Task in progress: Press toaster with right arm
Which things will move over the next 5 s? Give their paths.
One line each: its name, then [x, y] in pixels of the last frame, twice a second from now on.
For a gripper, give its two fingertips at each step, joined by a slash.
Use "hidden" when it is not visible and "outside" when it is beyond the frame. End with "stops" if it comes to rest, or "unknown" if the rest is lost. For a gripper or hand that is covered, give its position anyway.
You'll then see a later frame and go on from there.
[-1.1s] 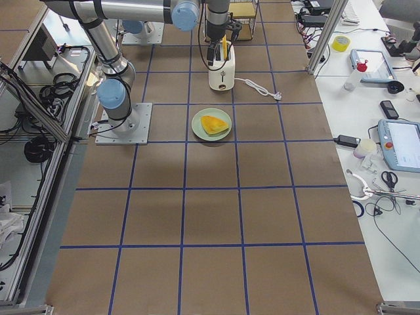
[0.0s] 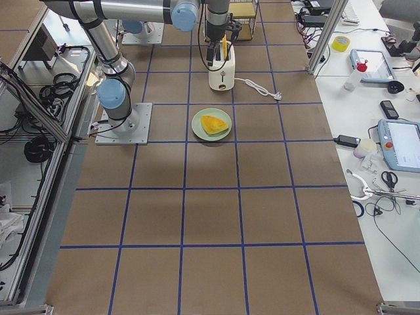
black robot gripper: [209, 66]/[211, 66] [209, 66]/[211, 66] [209, 66]/[211, 66] [210, 65]/[212, 65] [212, 64]/[214, 64] [216, 66]/[218, 66] [220, 67]/[222, 67] [223, 69]/[225, 69] [222, 75]/[224, 75] stops

